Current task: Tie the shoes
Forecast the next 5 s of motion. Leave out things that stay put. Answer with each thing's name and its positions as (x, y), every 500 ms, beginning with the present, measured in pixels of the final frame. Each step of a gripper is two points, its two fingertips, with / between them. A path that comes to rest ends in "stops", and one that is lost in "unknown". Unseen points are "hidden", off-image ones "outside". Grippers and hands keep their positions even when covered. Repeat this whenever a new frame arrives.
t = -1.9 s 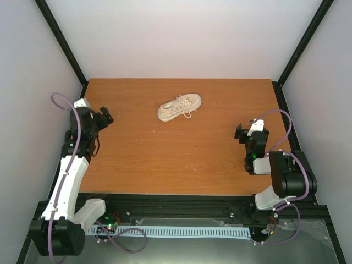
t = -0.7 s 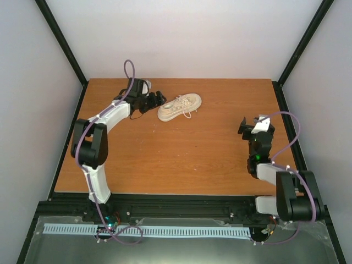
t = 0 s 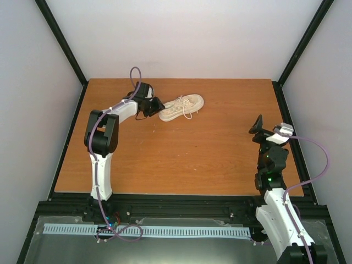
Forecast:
beige sneaker: (181, 107) (164, 101) (149, 97) (144, 130) (159, 146) (174, 152) stops
cream shoelace: (185, 106) (172, 101) (155, 97) (150, 127) (161, 140) (174, 145) stops
robot's left gripper: (159, 111)/(165, 108) (149, 99)/(150, 98) (113, 86)/(114, 86) (124, 138)/(125, 138) (146, 151)/(148, 150) (157, 152)/(170, 149) (154, 143)/(166, 135) (159, 144)/(168, 138) (161, 142)/(168, 137) (159, 143)/(167, 138) (155, 143)/(163, 138)
robot's right gripper: (261, 116)/(283, 124) (265, 119)/(283, 131) (258, 117)/(278, 127) (254, 117)/(274, 126) (246, 117)/(266, 122) (225, 117)/(241, 117) (188, 139)/(200, 135) (178, 142)/(184, 139) (173, 145)/(178, 142) (171, 146)/(177, 142) (173, 145)/(175, 144)

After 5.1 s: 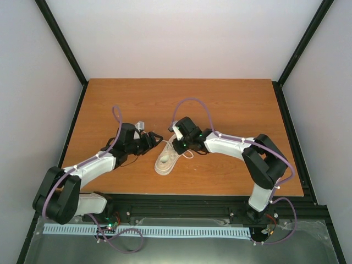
cream shoelace: (177, 146) (174, 145) (178, 145) (183, 148) (181, 147) (181, 147) (181, 147) (181, 147) (180, 142) (183, 144) (184, 145)
robot's left gripper: (154, 144)/(162, 138) (149, 146)/(159, 141) (162, 156)/(172, 154) (160, 145)/(171, 142) (146, 130)/(156, 125) (144, 135)/(151, 132) (147, 135)/(154, 132) (151, 135)/(151, 135) (158, 119)/(158, 119) (175, 136)/(175, 136) (179, 139)/(179, 139)
robot's right gripper: (174, 145)/(175, 144) (180, 138)/(180, 138) (208, 140)/(208, 140) (212, 140)/(227, 141) (208, 136)/(224, 136) (207, 134)/(224, 133) (208, 133)/(225, 130) (209, 133)/(227, 131) (209, 134)/(227, 131) (196, 128)/(208, 129) (182, 126)/(191, 129)

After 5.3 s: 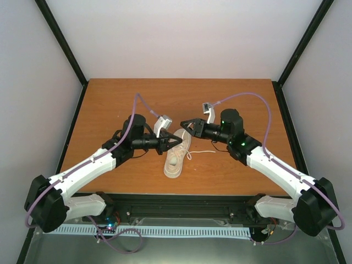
robot's left gripper: (182, 141)/(182, 141) (180, 130)/(190, 139) (186, 135)/(187, 136) (171, 133)/(171, 133) (167, 137)/(168, 138) (168, 141)/(168, 141) stops
robot's right gripper: (181, 124)/(184, 124) (186, 110)/(186, 110) (188, 106)/(188, 106) (181, 114)/(195, 115) (197, 141)/(213, 143) (194, 147)/(210, 151) (195, 146)/(211, 151) (194, 141)/(209, 144) (199, 143)/(210, 144) (200, 142)/(201, 142) (222, 118)/(222, 118)

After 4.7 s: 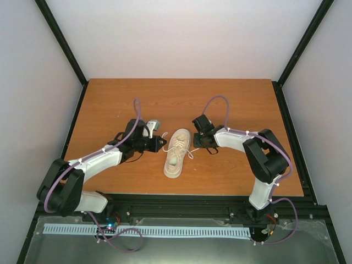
cream shoelace: (180, 147) (189, 140) (189, 141) (185, 136) (184, 133) (184, 133) (183, 133) (179, 138) (178, 144) stops
robot's left gripper: (166, 142)/(166, 142) (166, 142)/(166, 142) (172, 143)/(173, 143) (180, 137)/(181, 138) (184, 133)/(186, 134) (189, 132)/(192, 135) (191, 134)/(191, 134) (184, 142)/(184, 142) (177, 140)/(177, 140) stops
robot's right gripper: (201, 142)/(201, 142) (231, 113)/(231, 113) (221, 127)/(221, 127) (206, 107)/(206, 107) (200, 104)/(200, 104) (199, 104)/(199, 104) (197, 104)/(197, 104) (181, 108)/(181, 108) (175, 115)/(185, 116) (181, 134)/(187, 132) (174, 138)/(178, 136)

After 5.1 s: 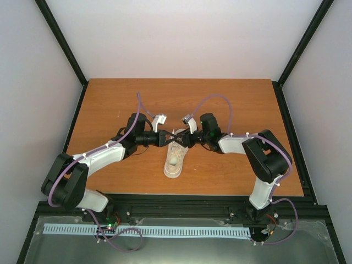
robot's right gripper: (173, 139)/(177, 136) (170, 138)/(174, 135) (175, 136)/(175, 136) (191, 134)/(191, 134) (196, 146)/(200, 145) (184, 136)/(194, 130) (174, 133)/(178, 126) (174, 144)/(176, 138) (175, 147)/(177, 144) (175, 146)/(176, 145) (177, 145)/(177, 145)

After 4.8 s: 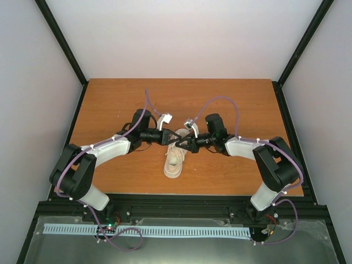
robot's left gripper: (181, 138)/(181, 138) (174, 136)/(178, 138) (175, 139)/(179, 142) (183, 142)/(186, 144) (181, 138)/(184, 141) (180, 139)/(184, 142) (180, 140)/(183, 143) (180, 141)/(182, 144) (181, 141)/(181, 142) stops
robot's right gripper: (176, 145)/(176, 145) (180, 145)/(180, 145) (184, 143)/(184, 143) (186, 142)/(186, 142) (185, 143)/(185, 143) (186, 143)/(186, 143) (186, 143)/(186, 143) (186, 143)/(186, 143) (185, 144)/(188, 142) (192, 150)/(200, 148) (191, 149)/(194, 148)

